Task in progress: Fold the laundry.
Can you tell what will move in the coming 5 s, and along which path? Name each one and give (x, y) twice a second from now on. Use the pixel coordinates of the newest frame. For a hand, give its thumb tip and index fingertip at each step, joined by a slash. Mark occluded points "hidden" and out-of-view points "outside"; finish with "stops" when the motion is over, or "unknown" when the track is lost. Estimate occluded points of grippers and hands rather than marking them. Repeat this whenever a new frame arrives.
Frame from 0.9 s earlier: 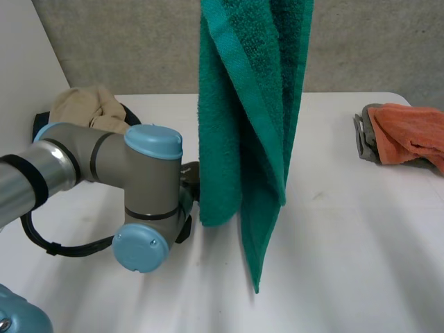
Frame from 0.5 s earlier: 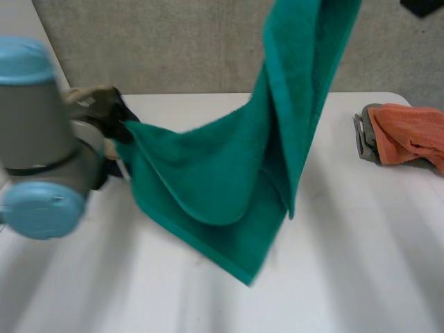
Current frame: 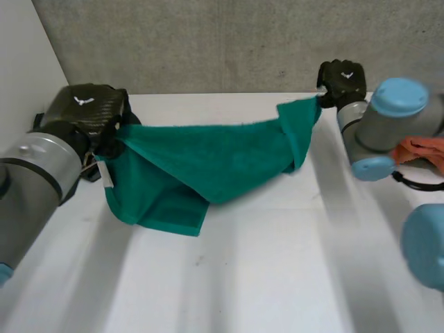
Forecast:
green towel: (205, 163) (193, 161) (192, 169) (217, 198) (216, 202) (212, 201) (239, 137) (253, 119) (243, 165) (243, 170) (243, 175)
left robot hand: (121, 147)/(129, 132) (137, 104)/(143, 86) (145, 116)/(152, 96) (151, 177)/(158, 161) (146, 183)/(153, 168) (144, 180)/(151, 165) (125, 131)/(130, 118) (122, 133)/(127, 120) (134, 195)/(141, 181) (124, 203)/(133, 189) (114, 212)/(125, 198)
right robot hand: (321, 103)/(319, 93) (327, 150)/(317, 96) (270, 188)/(264, 174) (284, 154)/(274, 142) (300, 176)/(288, 140) (298, 184)/(287, 162) (317, 112)/(309, 94) (337, 118)/(322, 89) (348, 206)/(325, 166) (364, 200)/(345, 172) (380, 194)/(366, 179)

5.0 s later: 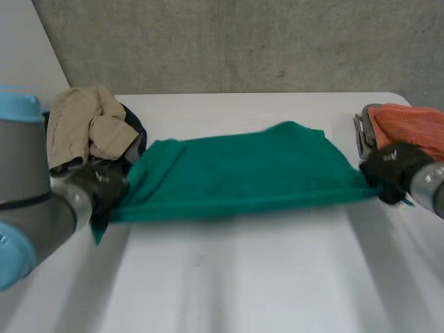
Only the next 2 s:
green towel: (243, 175) (233, 96) (229, 55) (244, 149) (249, 184)
left robot hand: (114, 212)/(125, 198) (89, 96)/(97, 88) (79, 32)/(85, 27) (120, 150)/(128, 137) (129, 157)/(138, 145)
right robot hand: (380, 194)/(366, 179) outside outside (383, 159)/(369, 145) (388, 171)/(371, 156)

